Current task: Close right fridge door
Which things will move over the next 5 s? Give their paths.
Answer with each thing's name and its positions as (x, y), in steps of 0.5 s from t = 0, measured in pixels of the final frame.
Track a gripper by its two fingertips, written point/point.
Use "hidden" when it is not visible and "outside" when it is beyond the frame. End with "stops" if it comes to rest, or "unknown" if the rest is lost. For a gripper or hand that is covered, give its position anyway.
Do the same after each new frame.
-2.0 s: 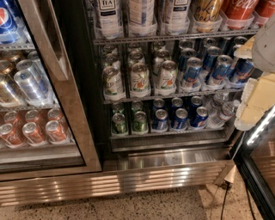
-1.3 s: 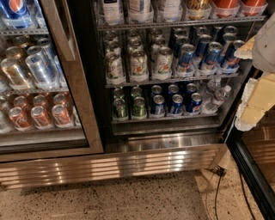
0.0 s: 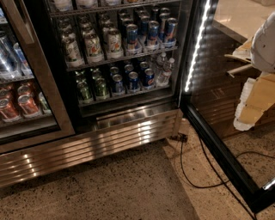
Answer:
steel-framed glass fridge door: (236, 92) (212, 79) (188, 67) (148, 68) (107, 69) (125, 74) (125, 81) stops
robot gripper: (235, 54)/(241, 126) (235, 53)/(241, 126) (236, 53)/(241, 126) (236, 53)/(241, 126) (236, 54)/(241, 126) (236, 54)/(241, 126) (235, 54)/(241, 126) (235, 51)/(239, 121) (236, 50)/(237, 113) (237, 50)/(235, 104) (238, 49)/(233, 95)

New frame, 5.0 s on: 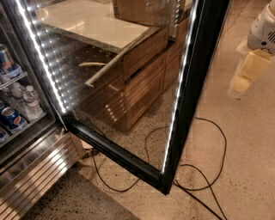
steel-framed glass fridge door: (125, 81) (125, 81) (125, 81) (125, 81) (125, 81) (125, 81) (125, 81) (125, 81) (125, 81) (125, 81) (159, 82)
robot gripper: (238, 49)/(233, 95) (231, 59)/(225, 98) (226, 60)/(220, 95) (209, 61)/(202, 93) (208, 61)/(201, 93) (203, 66)/(198, 91) (200, 72)/(197, 89) (199, 78)/(197, 86) (199, 79)/(197, 85) (198, 80)/(197, 84) (199, 78)/(198, 81)

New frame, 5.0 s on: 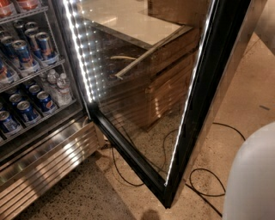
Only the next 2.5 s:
steel-framed glass fridge door: (159, 82) (162, 84) (117, 84) (147, 78) (177, 73) (198, 70)

